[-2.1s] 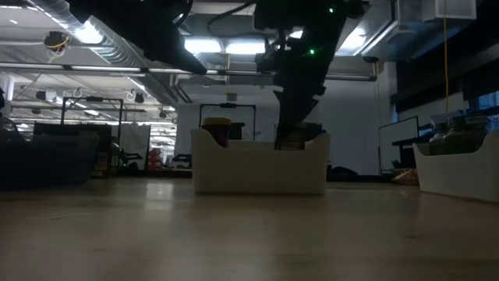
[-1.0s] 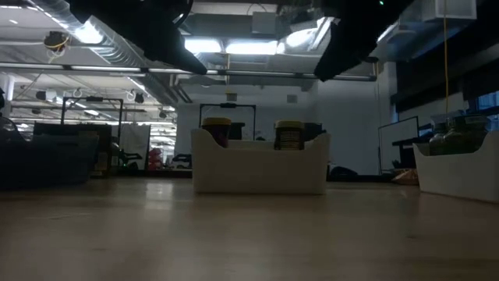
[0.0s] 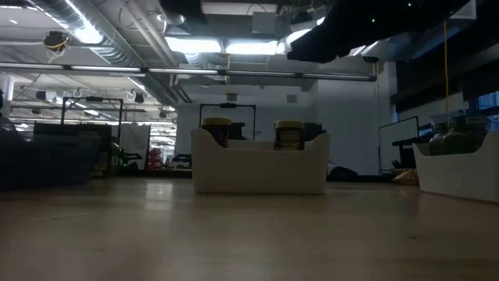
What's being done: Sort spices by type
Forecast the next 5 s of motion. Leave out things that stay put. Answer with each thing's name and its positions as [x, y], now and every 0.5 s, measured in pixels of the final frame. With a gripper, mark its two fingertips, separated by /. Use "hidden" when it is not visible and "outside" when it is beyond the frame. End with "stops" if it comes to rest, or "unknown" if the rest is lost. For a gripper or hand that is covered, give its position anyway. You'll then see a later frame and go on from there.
robot's left gripper: [207, 21]/[201, 9] [124, 3]/outside outside outside outside stops
robot's right gripper: [291, 45]/[287, 56] [293, 15]/[284, 42] outside outside outside stops

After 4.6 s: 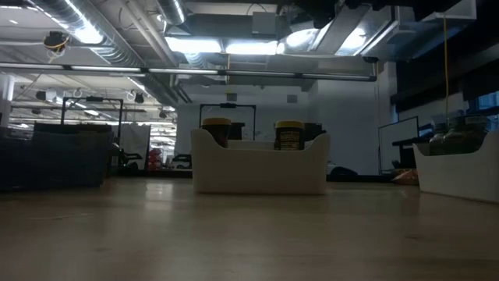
glass spice jar with green lid: hidden hidden hidden hidden hidden hidden [41, 125] [108, 122] [154, 123] [120, 136] [119, 137]
robot's left gripper: outside outside outside outside outside outside [54, 95]/[47, 76] [141, 99]/[137, 80] [166, 90]/[164, 70] [176, 89]/[174, 78] [197, 79]/[193, 57]
robot's right gripper: outside outside outside outside outside outside outside/[286, 5] [309, 6]/[290, 43] [260, 71]/[257, 79] [256, 89]/[256, 90] [260, 98]/[259, 100]

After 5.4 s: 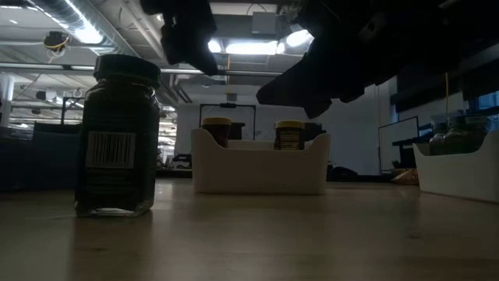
glass spice jar with green lid: [119, 137] [119, 137] [119, 137] [125, 140] [127, 140] [165, 132] [225, 132] [319, 145] [361, 151] stops
robot's left gripper: [215, 72]/[212, 37] [175, 40]/[153, 5] [156, 72]/[129, 45] [154, 101]/[130, 82] [168, 106]/[152, 91] [192, 98]/[181, 85] [230, 107]/[227, 96] [330, 107]/[342, 97] [370, 117]/[389, 110] [370, 116]/[390, 109] [347, 65]/[363, 49]
robot's right gripper: [260, 98]/[259, 99] [262, 102]/[261, 104] [262, 103]/[261, 104] [262, 103]/[261, 104] [263, 102]/[262, 104] [277, 92]/[276, 93] [356, 37]/[354, 39] [396, 21]/[393, 23] outside outside outside

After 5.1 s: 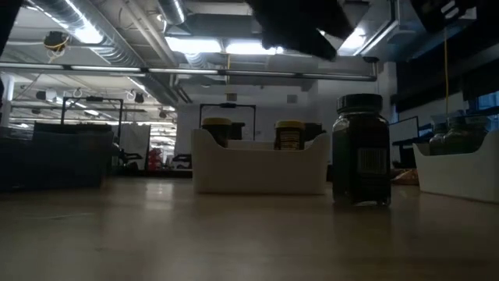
glass spice jar with green lid: [362, 151] [362, 151] [362, 151] [362, 151] [362, 151] [362, 151] [376, 126] [422, 87] [467, 86] [478, 97] [482, 110]
robot's left gripper: [334, 53]/[347, 36] [209, 13]/outside [196, 11]/outside [186, 22]/[175, 4] [189, 3]/outside outside outside [197, 4]/outside stops
robot's right gripper: outside outside/[358, 21] [340, 49]/[336, 75] [340, 75]/[338, 99] [348, 113]/[344, 129] [345, 118]/[343, 128] [348, 89]/[346, 104] [408, 44]/[403, 66] [454, 53]/[450, 73] [464, 56]/[461, 75] [480, 77]/[481, 92]

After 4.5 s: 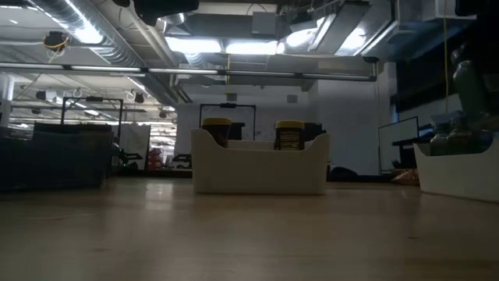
glass spice jar with green lid: [479, 98] [482, 111] [485, 124] [487, 138] [483, 151] [484, 154] [488, 156] stops
robot's left gripper: [197, 3]/outside [197, 3]/outside [197, 3]/outside [197, 3]/outside [197, 4]/outside [197, 3]/outside [197, 3]/outside [197, 3]/outside [193, 16]/outside outside outside
robot's right gripper: [465, 57]/[463, 77] [479, 78]/[481, 92] [485, 92]/[485, 102] [472, 113]/[472, 116] [473, 129]/[474, 130] [461, 128]/[463, 128] [476, 139]/[476, 136] [464, 81]/[463, 85] [387, 17]/[395, 33] [339, 20]/[349, 25] [319, 34]/[331, 35]

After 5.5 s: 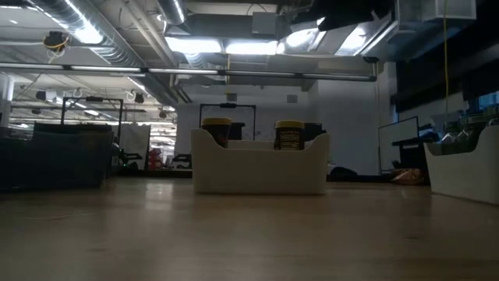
red-orange spice packet: hidden hidden hidden hidden hidden hidden hidden [68, 65] [66, 87] [65, 115] [63, 137]
robot's left gripper: outside outside outside outside outside outside outside [68, 49]/[68, 49] [59, 76]/[59, 76] [66, 113]/[65, 113] [69, 132]/[69, 132]

